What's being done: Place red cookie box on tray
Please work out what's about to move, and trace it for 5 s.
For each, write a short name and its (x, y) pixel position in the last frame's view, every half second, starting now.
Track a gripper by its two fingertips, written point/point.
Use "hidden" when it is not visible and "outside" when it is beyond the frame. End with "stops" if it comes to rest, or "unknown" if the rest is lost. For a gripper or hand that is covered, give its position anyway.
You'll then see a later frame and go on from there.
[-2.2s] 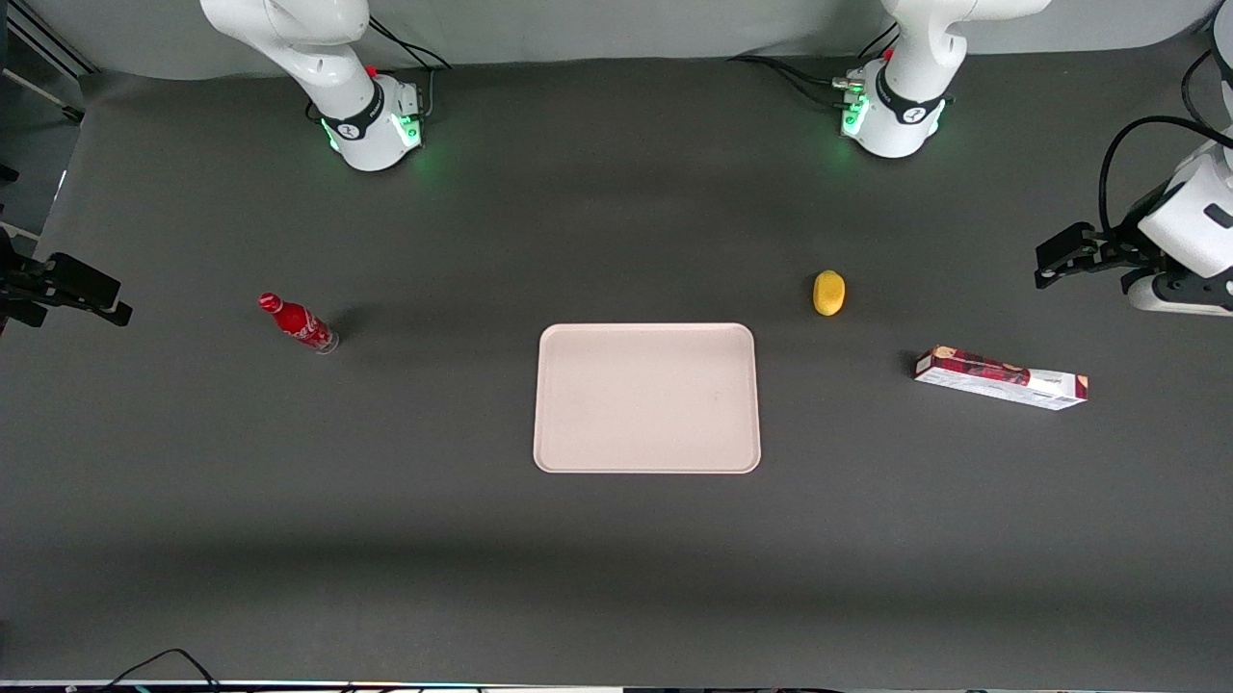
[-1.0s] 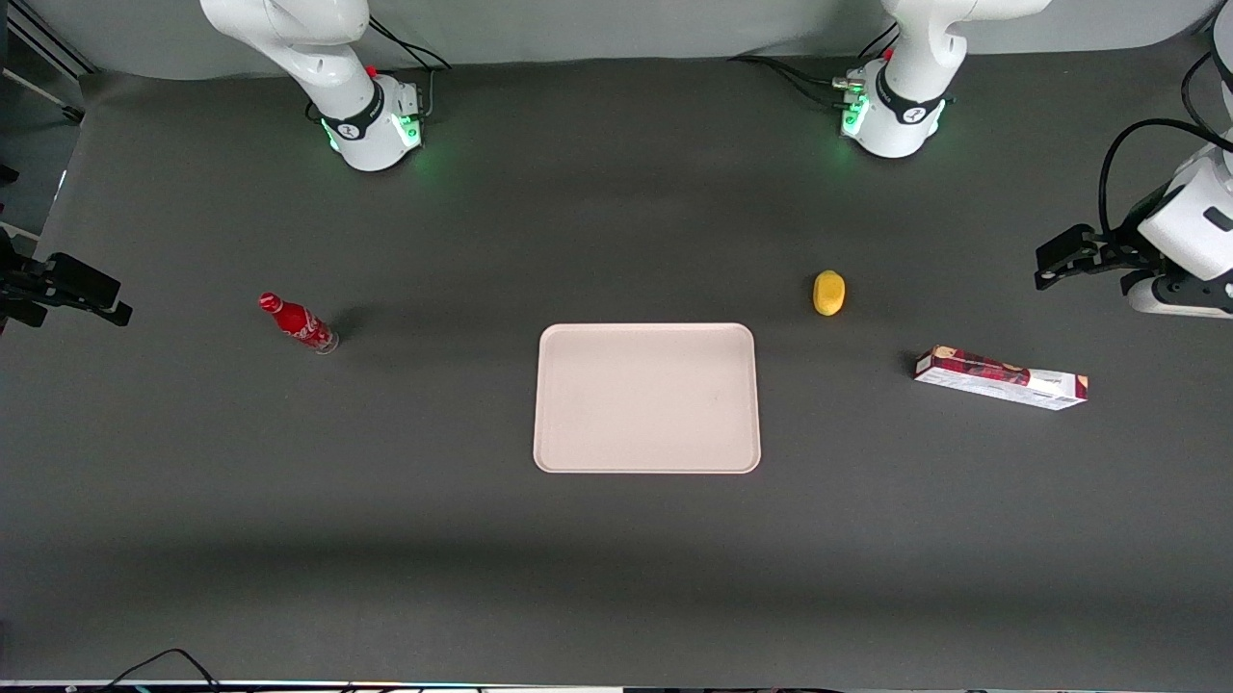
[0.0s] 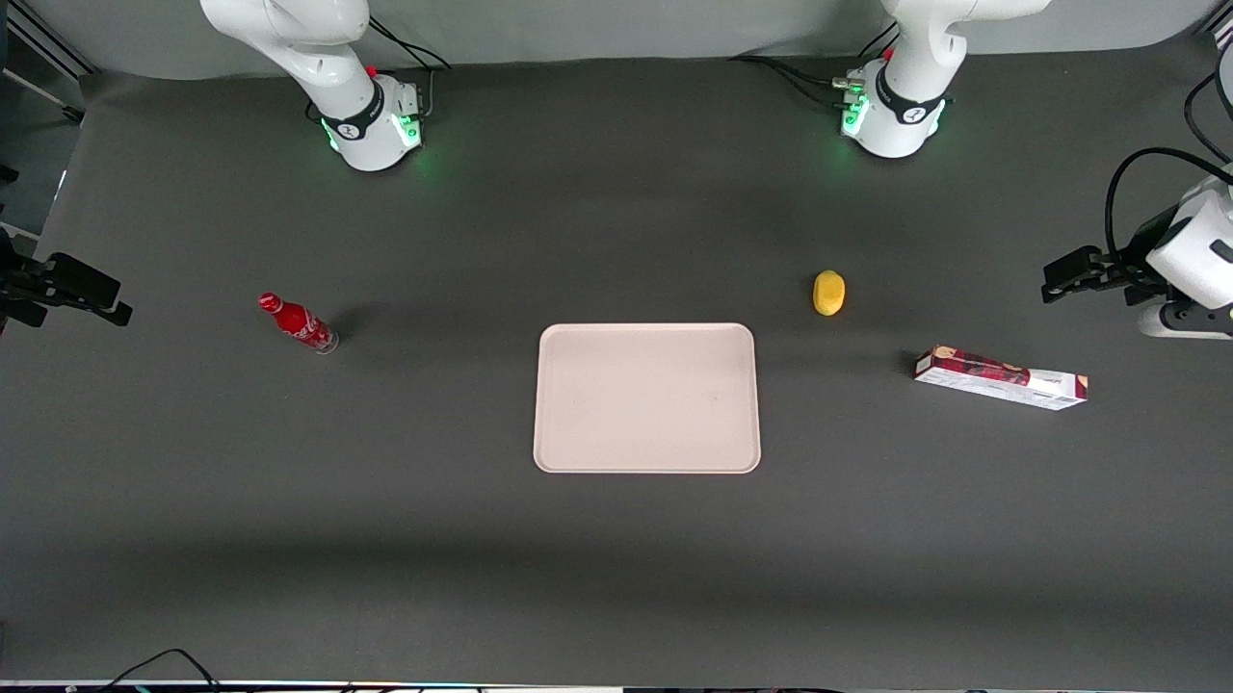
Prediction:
red cookie box: (1002, 377) (1002, 377) (1002, 377) (1002, 377) (1002, 377) (1002, 377) (1002, 377) (1002, 377) (1002, 377) (1016, 381) (1068, 370)
gripper: (1047, 295)/(1124, 297) (1064, 309)/(1139, 300) (1077, 294)/(1139, 339) (1085, 340)/(1102, 403) (1048, 356)/(1046, 413) (1027, 355)/(1023, 410) (1015, 350)/(1012, 402) (1008, 355)/(1006, 406) (1000, 362)/(998, 401) (1003, 381)/(1002, 390) (1094, 390)/(1094, 398)

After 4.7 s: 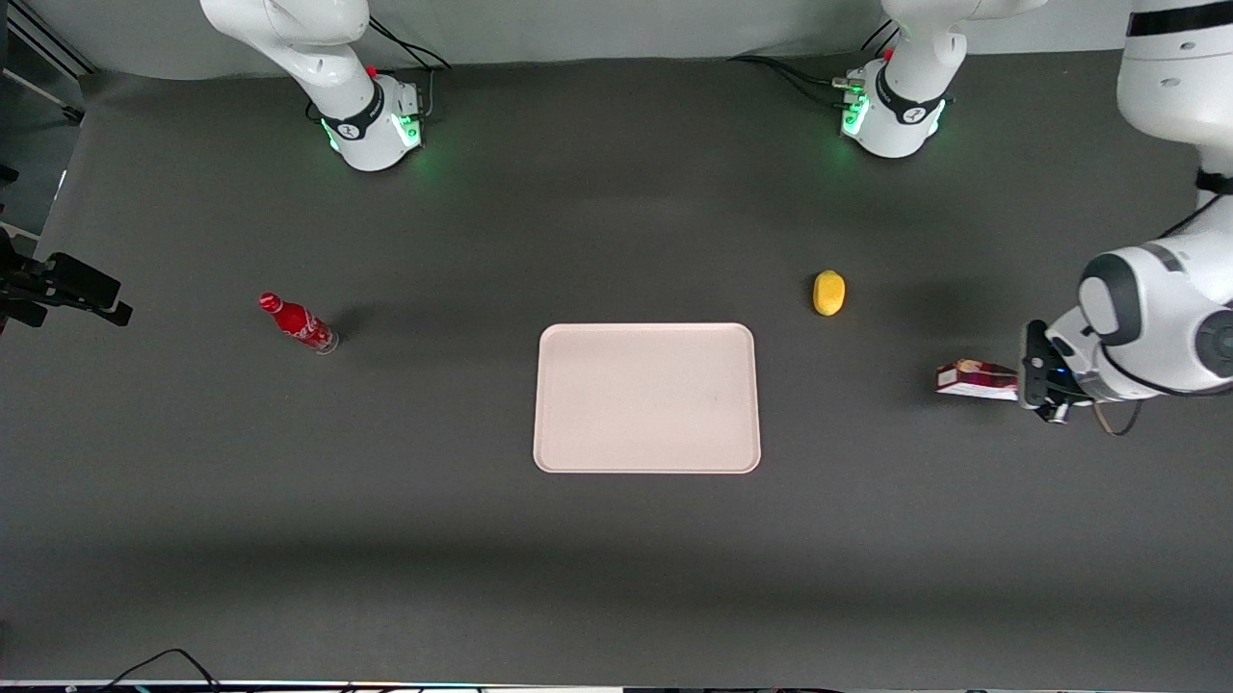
red cookie box: (1023, 383) (1090, 364) (1158, 345) (1084, 327) (969, 313) (843, 334) (772, 366) (746, 389) (728, 395) stops
gripper: (1021, 383)/(1021, 391) (1139, 377)/(1140, 385) (1182, 336)/(1186, 344) (1098, 328)/(1105, 335) (952, 299)/(961, 302) (810, 314)/(818, 315) (764, 370)/(771, 370) (740, 385)/(747, 385) (723, 394)/(730, 393) (716, 396)/(728, 395) (698, 395)/(748, 393)

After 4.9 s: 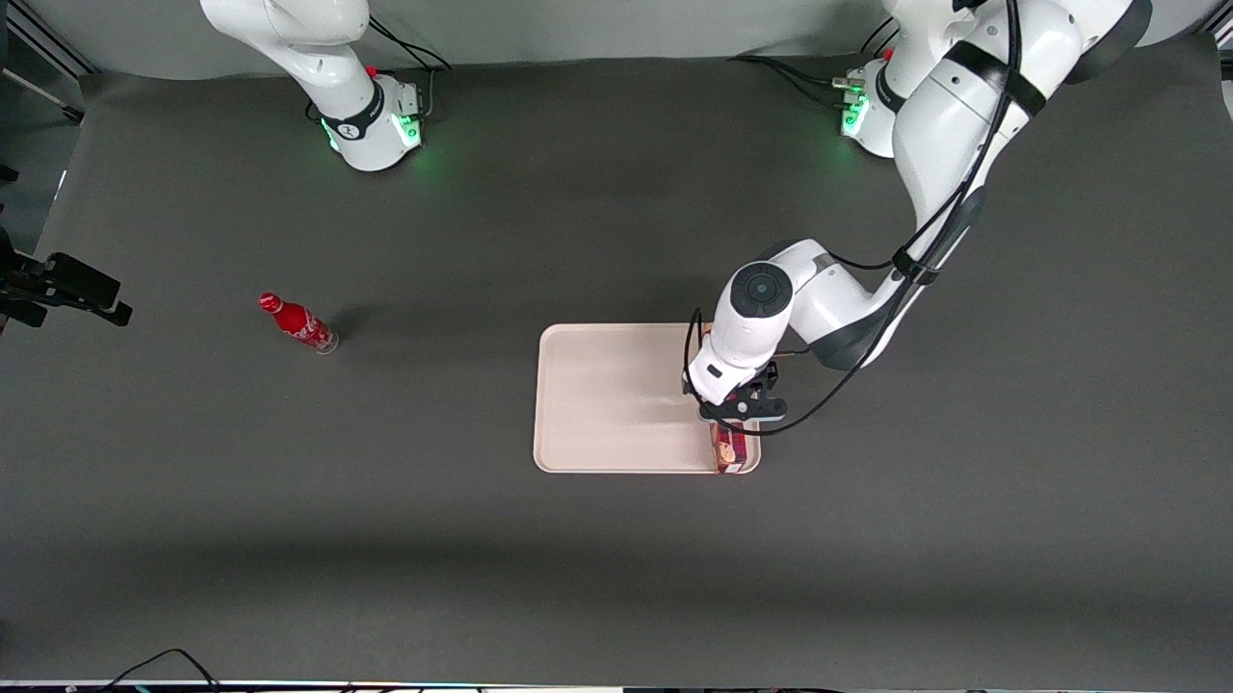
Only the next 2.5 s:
gripper: (700, 395)/(746, 393) (718, 396)/(774, 398) (826, 313)/(896, 324) (1029, 290)/(1109, 301) (1036, 291)/(1117, 301) (1040, 250)/(1124, 257)

